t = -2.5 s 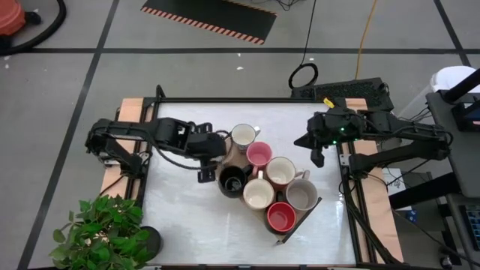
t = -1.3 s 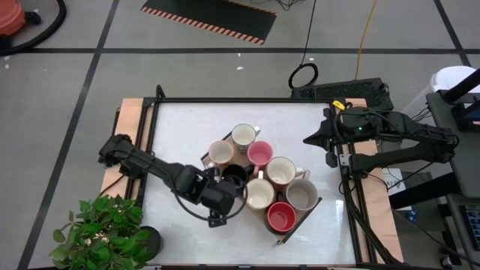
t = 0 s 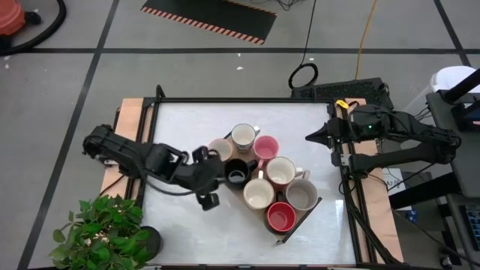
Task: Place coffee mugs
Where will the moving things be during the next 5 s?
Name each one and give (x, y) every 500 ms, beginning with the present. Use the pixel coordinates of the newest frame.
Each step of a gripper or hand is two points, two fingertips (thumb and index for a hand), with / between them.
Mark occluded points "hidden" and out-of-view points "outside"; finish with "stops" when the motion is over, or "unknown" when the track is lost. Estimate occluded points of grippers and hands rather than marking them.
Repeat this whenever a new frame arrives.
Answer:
robot's left gripper: (225, 178)/(226, 183) (214, 151)/(214, 156) (189, 132)/(189, 132) (190, 136)/(190, 136) (195, 133)/(196, 133) (205, 145)/(205, 146) (206, 151)/(206, 151) (204, 154)/(204, 154) (197, 154)/(197, 154) (190, 151)/(190, 151) (188, 162)/(188, 162)
robot's right gripper: (306, 138)/(306, 138) (308, 132)/(308, 132) (307, 130)/(307, 130) (299, 133)/(299, 133) (297, 143)/(297, 143) (296, 155)/(296, 155) (297, 159)/(297, 159) (296, 160)/(296, 160) (296, 162)/(296, 162) (298, 164)/(298, 164) (301, 164)/(301, 164)

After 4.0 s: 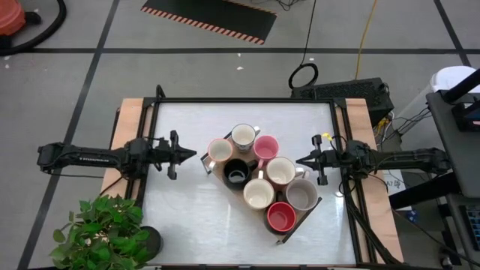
robot's left gripper: (197, 154)/(197, 154) (190, 151)/(190, 151) (188, 162)/(188, 162) (187, 165)/(187, 165) (187, 164)/(187, 164) (187, 158)/(187, 158) (187, 158)/(187, 158) (187, 161)/(187, 161) stops
robot's right gripper: (296, 162)/(296, 162) (298, 164)/(298, 164) (301, 164)/(301, 164) (302, 166)/(302, 166) (301, 162)/(301, 162) (301, 168)/(301, 168) (302, 171)/(302, 171) (304, 167)/(304, 167) (302, 169)/(302, 169) stops

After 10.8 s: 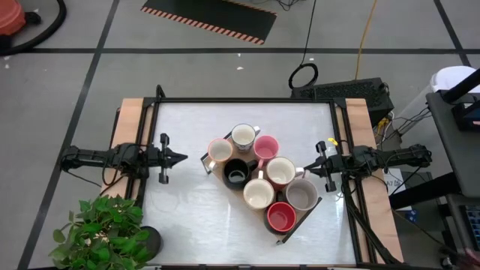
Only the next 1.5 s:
human hand: (469, 257)/(458, 262) (469, 248)/(464, 260) (468, 242)/(459, 256) (466, 238)/(457, 252)

